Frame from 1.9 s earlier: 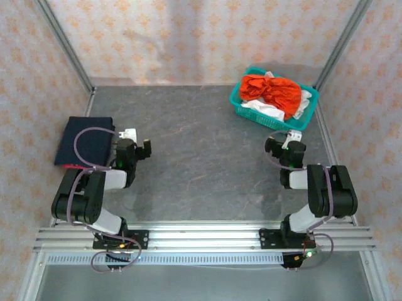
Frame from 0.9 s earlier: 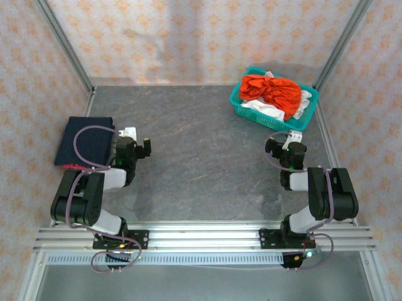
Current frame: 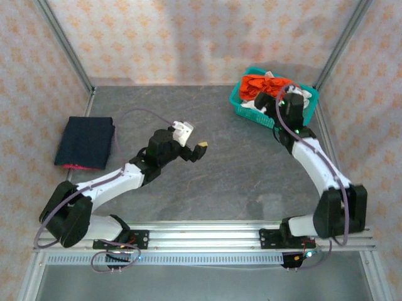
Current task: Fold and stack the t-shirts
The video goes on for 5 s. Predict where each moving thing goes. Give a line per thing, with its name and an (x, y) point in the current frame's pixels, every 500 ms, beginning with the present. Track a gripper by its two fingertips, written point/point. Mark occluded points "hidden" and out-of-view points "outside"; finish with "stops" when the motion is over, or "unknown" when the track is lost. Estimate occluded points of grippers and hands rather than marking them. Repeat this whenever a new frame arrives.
orange t-shirt: (271, 93) (271, 93) (272, 93) (275, 93) (277, 91) (278, 88) (282, 87) (286, 87) (286, 87) (286, 87) (273, 83)
teal plastic basket: (274, 100) (274, 100) (275, 100) (278, 100) (282, 98) (285, 96) (291, 94) (295, 93) stops
white t-shirt: (276, 101) (276, 101) (277, 101) (280, 100) (282, 98) (282, 94) (286, 92) (291, 91) stops
robot's left gripper: (186, 129)/(205, 142) (193, 135)/(210, 149) (193, 137)/(210, 151) (194, 138)/(210, 152) (194, 139)/(210, 152) (194, 139)/(210, 152) (194, 139)/(210, 152) (194, 139)/(210, 153) (199, 138)/(215, 152) (207, 136)/(222, 150) (209, 136)/(224, 150)
robot's right gripper: (262, 96)/(281, 106) (238, 91)/(253, 99) (232, 92)/(242, 96) (237, 96)/(243, 97) (242, 100)/(244, 100) (245, 101)/(247, 101) (253, 101)/(254, 101) (257, 100)/(262, 100) (257, 86)/(276, 88) (274, 79)/(291, 86) (273, 86)/(274, 86)

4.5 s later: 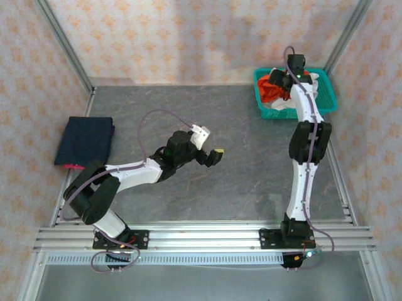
orange t-shirt: (286, 87) (273, 83) (260, 78) (246, 80) (232, 105) (226, 118) (227, 121) (227, 123) (227, 123) (226, 123) (215, 124)
robot's left gripper: (207, 136)/(222, 150) (209, 136)/(224, 150) (208, 135)/(224, 148) (196, 134)/(213, 147) (169, 133)/(190, 138) (176, 136)/(195, 141) (169, 143)/(187, 139) (187, 152)/(199, 137) (196, 145)/(196, 145) (192, 141)/(192, 141) (168, 123)/(168, 123)
robot's right gripper: (274, 79)/(290, 86) (273, 86)/(273, 86) (271, 59)/(271, 59) (224, 47)/(224, 47) (213, 62)/(213, 62) (203, 90)/(208, 91) (232, 104)/(251, 109) (256, 107)/(270, 119) (254, 110)/(265, 118) (253, 108)/(253, 108) (243, 99)/(243, 99)

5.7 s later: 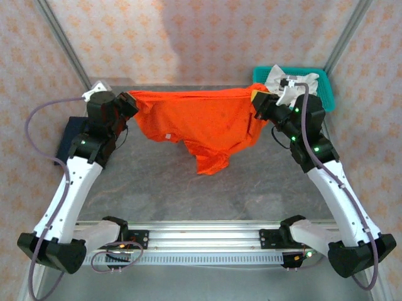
orange t-shirt: (200, 122) (187, 112) (184, 84) (184, 102) (182, 132) (182, 132) (186, 130) stops
robot's left gripper: (129, 97)/(129, 97) (129, 68)/(129, 68) (96, 28)/(96, 28) (120, 145)/(130, 137) (115, 159)/(133, 144) (120, 155)/(137, 140) (121, 154)/(138, 140) (132, 171)/(144, 159) (137, 177)/(142, 170) (139, 174)/(139, 174) (143, 171)/(143, 171)
robot's right gripper: (255, 92)/(255, 92) (235, 68)/(235, 68) (236, 39)/(236, 39) (224, 135)/(238, 138) (234, 141)/(245, 146) (231, 154)/(236, 156) (248, 136)/(251, 138) (247, 131)/(257, 139) (249, 135)/(259, 143) (251, 140)/(261, 148) (250, 156)/(259, 163)

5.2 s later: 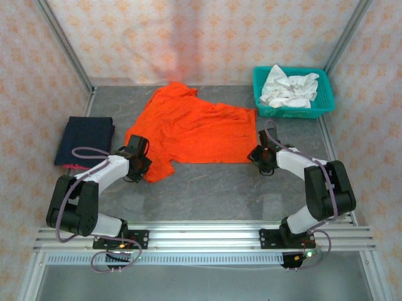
orange t-shirt: (187, 130) (187, 130) (187, 130) (187, 130) (189, 126) (190, 125) (186, 125) (181, 119) (175, 113) (178, 127) (184, 141)
robot's left gripper: (143, 170)/(143, 170) (143, 170)/(143, 170) (143, 170)/(143, 170) (143, 170)/(143, 170) (141, 165)/(141, 165) (126, 136)/(126, 136) (131, 120)/(131, 120) (117, 40)/(117, 40) (78, 55)/(78, 55) (120, 156)/(120, 156) (122, 173)/(122, 173)
robot's right gripper: (252, 158)/(259, 164) (257, 162)/(257, 162) (254, 156)/(260, 161) (255, 158)/(259, 161) (256, 151)/(256, 151) (269, 126)/(269, 126) (253, 108)/(253, 108) (248, 41)/(248, 41) (261, 39)/(261, 39) (249, 142)/(249, 142) (258, 163)/(258, 163)

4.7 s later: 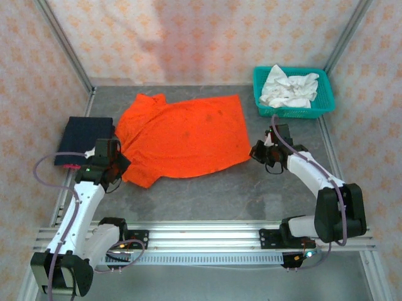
orange t-shirt: (182, 138) (185, 144) (186, 145) (187, 145) (186, 144) (185, 139) stops
robot's left gripper: (121, 164)/(121, 164) (126, 182)/(126, 182) (116, 191)/(131, 172) (123, 151)/(136, 137) (133, 139)/(141, 131) (135, 131)/(145, 120) (131, 127)/(146, 113) (120, 159)/(137, 143) (123, 195)/(135, 181) (130, 203)/(138, 193) (130, 198)/(137, 190)
robot's right gripper: (251, 154)/(251, 154) (262, 168)/(262, 168) (255, 150)/(269, 157) (229, 123)/(241, 127) (234, 128)/(242, 131) (240, 125)/(249, 129) (238, 123)/(249, 127) (231, 115)/(243, 119) (237, 132)/(248, 136) (234, 134)/(246, 139) (234, 135)/(245, 140)

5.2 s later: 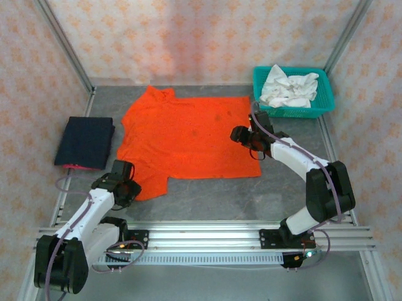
orange t-shirt: (185, 139) (185, 139) (185, 139) (185, 139) (188, 140) (196, 143) (198, 142) (197, 137) (197, 133) stops
robot's left gripper: (131, 197)/(136, 192) (133, 192)/(133, 192) (134, 192)/(134, 192) (135, 192)/(135, 192) (133, 184)/(133, 184) (139, 180)/(139, 180) (143, 169)/(143, 169) (141, 155)/(141, 155) (144, 143)/(144, 143) (147, 132)/(147, 132) (148, 124)/(148, 124)
robot's right gripper: (234, 135)/(245, 140) (241, 142)/(252, 148) (259, 165)/(267, 172) (255, 171)/(260, 176) (259, 171)/(259, 171) (272, 175)/(272, 175) (274, 175)/(274, 175) (273, 163)/(273, 163) (268, 153)/(268, 153) (267, 147)/(267, 147) (265, 140)/(265, 140)

